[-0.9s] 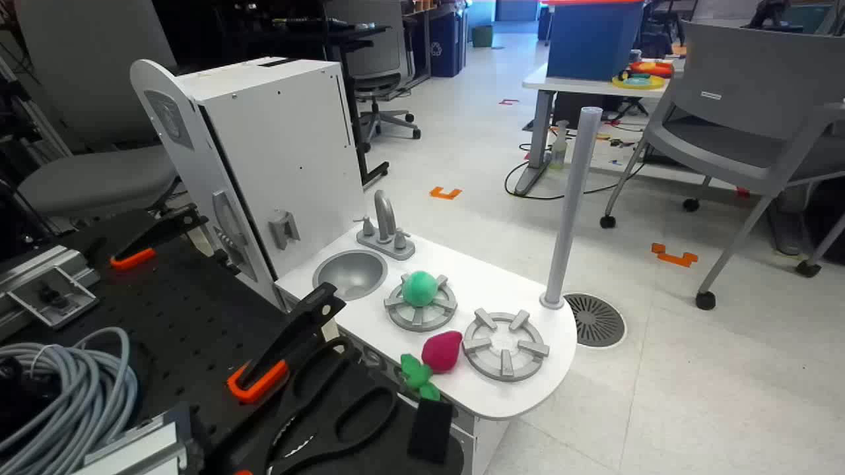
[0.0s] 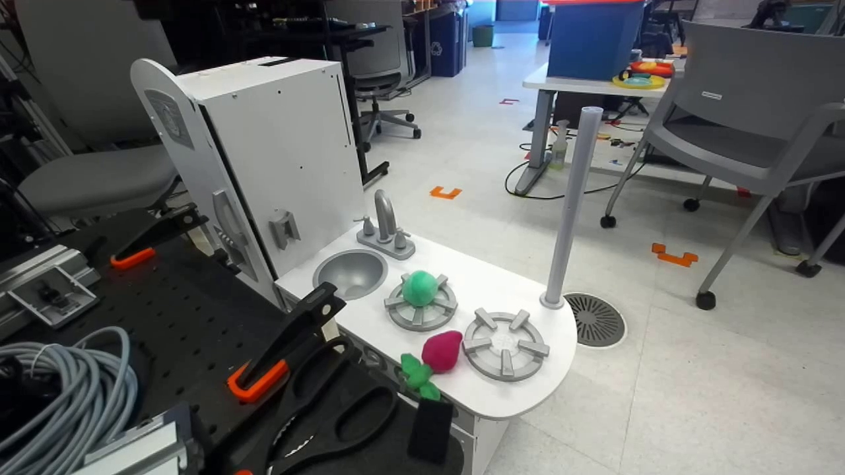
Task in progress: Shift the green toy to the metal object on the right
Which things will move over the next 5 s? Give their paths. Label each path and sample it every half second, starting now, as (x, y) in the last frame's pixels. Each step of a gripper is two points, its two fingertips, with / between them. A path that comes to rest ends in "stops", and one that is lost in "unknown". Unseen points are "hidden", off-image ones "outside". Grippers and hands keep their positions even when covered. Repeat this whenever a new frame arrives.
green plush ball: (420, 288) (420, 288) (420, 288) (420, 288) (420, 288) (419, 289) (416, 291) (439, 299) (488, 303) (509, 314) (500, 326)
gripper: (163, 21)/(140, 4) (347, 145)/(308, 127) (439, 200)/(400, 180) (447, 278)/(411, 256) (442, 297)/(408, 277) (438, 303)/(405, 286) (425, 305)/(411, 298) (441, 316)/(430, 310) (499, 322)/(487, 314) (521, 333)/(510, 324) (508, 347)/(498, 338)

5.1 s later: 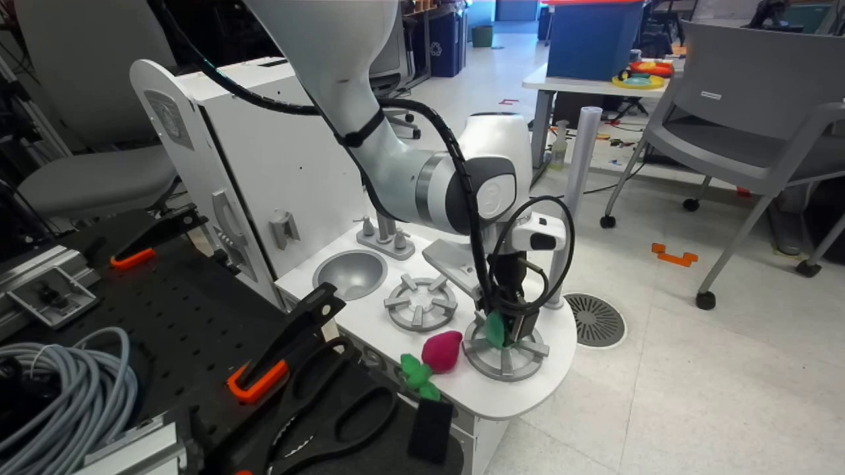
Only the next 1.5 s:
gripper: (508, 347)/(498, 338) (521, 361)/(492, 337) (500, 350)/(465, 324) unknown

